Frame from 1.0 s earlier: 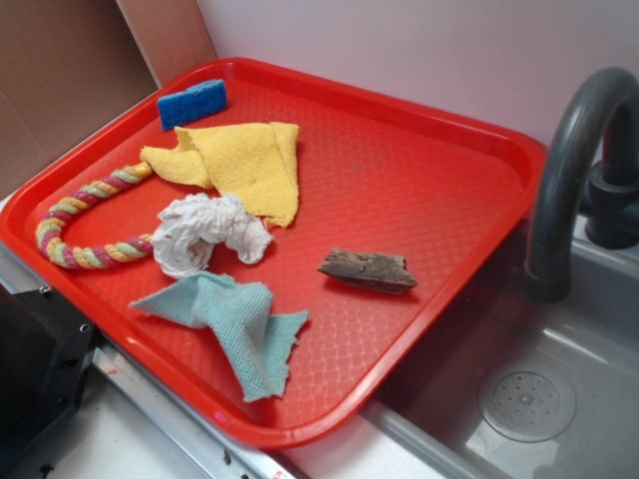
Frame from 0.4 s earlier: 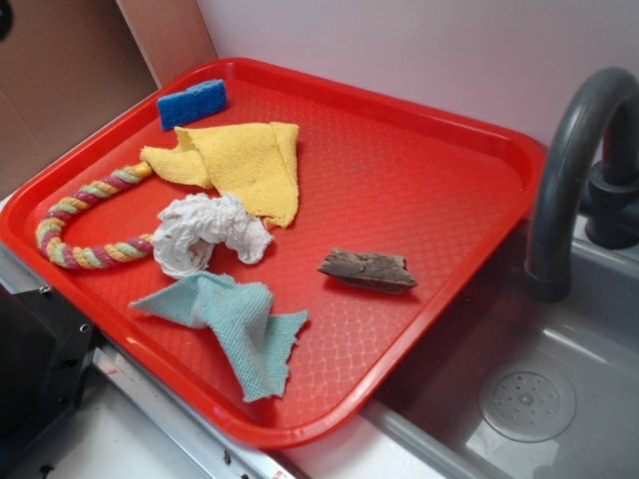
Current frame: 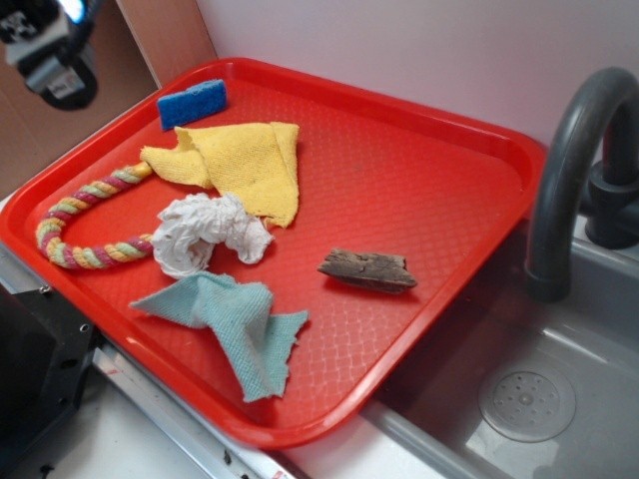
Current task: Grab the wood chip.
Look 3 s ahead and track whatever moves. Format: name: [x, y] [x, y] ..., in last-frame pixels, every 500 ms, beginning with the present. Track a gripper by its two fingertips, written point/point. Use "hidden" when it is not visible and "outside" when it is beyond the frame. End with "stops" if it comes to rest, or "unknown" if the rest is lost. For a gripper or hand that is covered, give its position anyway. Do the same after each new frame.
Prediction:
brown wood chip: [367, 270] [367, 270] [367, 270] [367, 270] [367, 270] [365, 269] [328, 209]
robot's right gripper: [91, 29]/[95, 89] [235, 68]/[202, 134] [328, 142]/[293, 203] [375, 219]/[338, 280] [387, 266]/[349, 330] [391, 284]/[369, 326] [339, 232]/[328, 272]

